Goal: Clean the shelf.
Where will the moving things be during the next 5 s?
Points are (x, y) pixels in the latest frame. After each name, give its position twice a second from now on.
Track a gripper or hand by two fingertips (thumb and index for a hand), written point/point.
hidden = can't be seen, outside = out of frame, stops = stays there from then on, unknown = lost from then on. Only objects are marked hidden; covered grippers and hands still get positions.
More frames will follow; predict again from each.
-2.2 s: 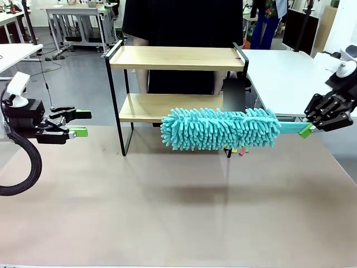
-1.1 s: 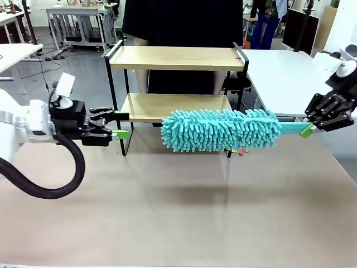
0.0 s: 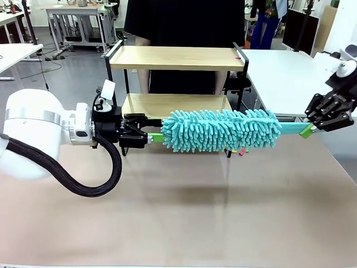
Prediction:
turquoise microfiber duster: (234, 130) (234, 130) (234, 130) (234, 130) (234, 130) (235, 132) (235, 132) (235, 133) (235, 133) (231, 123) (169, 68)
robot's left gripper: (163, 139)/(161, 123) (174, 141)/(173, 126) (185, 142)/(184, 127) (197, 139)/(197, 134) (198, 136)/(198, 136) (199, 140)/(198, 137) (198, 140)/(198, 137) (198, 140)/(198, 137) (198, 141)/(198, 137) (196, 136)/(196, 133) (172, 59)/(171, 56)
robot's right gripper: (298, 134)/(300, 136) (298, 134)/(300, 136) (298, 134)/(300, 136) (298, 134)/(300, 136) (298, 134)/(300, 136) (298, 134)/(300, 137) (296, 127)/(309, 141) (305, 117)/(316, 130) (343, 78)/(355, 91) outside (355, 75)/outside

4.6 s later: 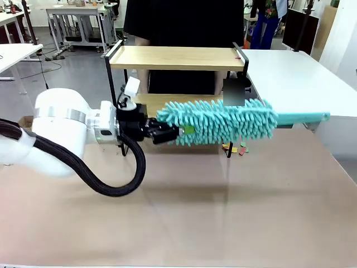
turquoise microfiber duster: (230, 121) (154, 54) (75, 1) (10, 5) (23, 27) (27, 64) (43, 74) (48, 78) stops
hand on the left: outside outside outside outside outside outside outside outside (75, 85)/(80, 98) (72, 74)/(76, 87) (69, 63)/(74, 75)
robot's left gripper: (193, 127)/(193, 124) (163, 38)/(162, 35) outside outside outside (7, 77)/(2, 77) (36, 90)/(31, 89) stops

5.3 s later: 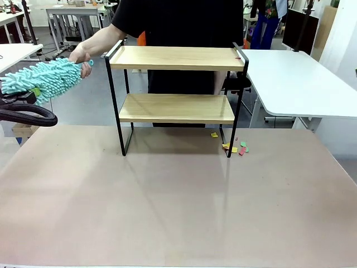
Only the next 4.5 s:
turquoise microfiber duster: (48, 78) (50, 79) (52, 80) (54, 79) (56, 83) (57, 90) (59, 97) (139, 113) hidden (216, 91)
hand on the left: (70, 63)/(75, 75) (72, 62)/(76, 74) (74, 61)/(79, 73) (77, 61)/(81, 73) (80, 66)/(84, 77) (83, 76)/(87, 85) (86, 86)/(89, 93) outside outside outside
robot's left gripper: (39, 91)/(27, 90) (33, 83)/(12, 82) outside outside outside stops

